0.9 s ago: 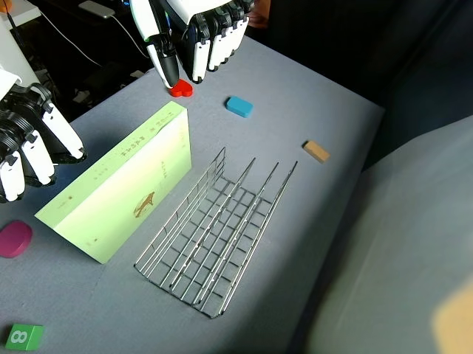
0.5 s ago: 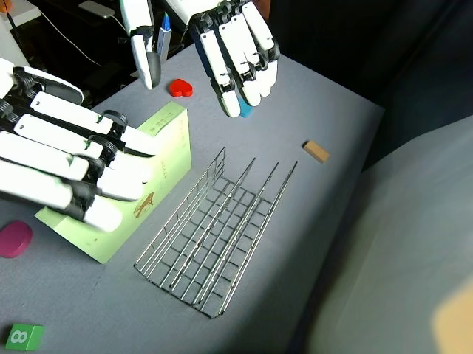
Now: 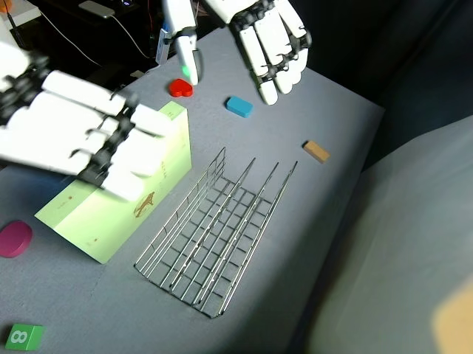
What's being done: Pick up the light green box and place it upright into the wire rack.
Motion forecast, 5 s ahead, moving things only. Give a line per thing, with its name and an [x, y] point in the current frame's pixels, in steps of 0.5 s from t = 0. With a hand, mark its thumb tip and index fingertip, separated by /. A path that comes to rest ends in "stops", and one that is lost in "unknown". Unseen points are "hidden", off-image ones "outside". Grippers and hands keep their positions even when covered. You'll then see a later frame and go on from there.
light green box: [120, 182] [120, 182] [120, 182] [120, 182] [121, 182] [129, 188] [114, 173] [114, 151] [135, 150] [163, 165] [186, 180]
left robot hand: [80, 96]/[170, 126] [103, 114]/[197, 139] [111, 122]/[205, 127] [118, 138]/[215, 150] [127, 142]/[205, 160] [135, 148]/[180, 159] [115, 129]/[173, 140] [109, 95]/[184, 96] [128, 90]/[208, 86] [158, 112]/[232, 108] [182, 132]/[251, 129]
right robot hand: [195, 83]/[271, 103] [222, 75]/[290, 89] [228, 71]/[296, 83] [233, 63]/[298, 75] [235, 63]/[299, 73] [230, 63]/[296, 75] [229, 62]/[295, 74] [228, 61]/[294, 73] [228, 61]/[294, 73] stops

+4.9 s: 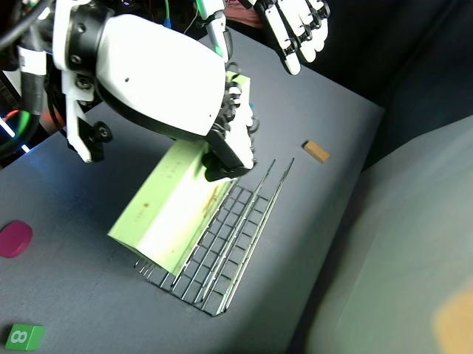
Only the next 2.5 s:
light green box: [186, 178] [188, 189] [191, 200] [193, 204] stops
left robot hand: [181, 129]/[251, 125] [185, 145]/[249, 144] [189, 162]/[247, 162] [184, 162]/[249, 168] [174, 151]/[253, 166] [116, 156]/[202, 181]
right robot hand: [225, 62]/[294, 73] [222, 63]/[291, 75] [218, 64]/[287, 78] [206, 75]/[277, 93] [188, 94]/[262, 117] [169, 111]/[245, 136]

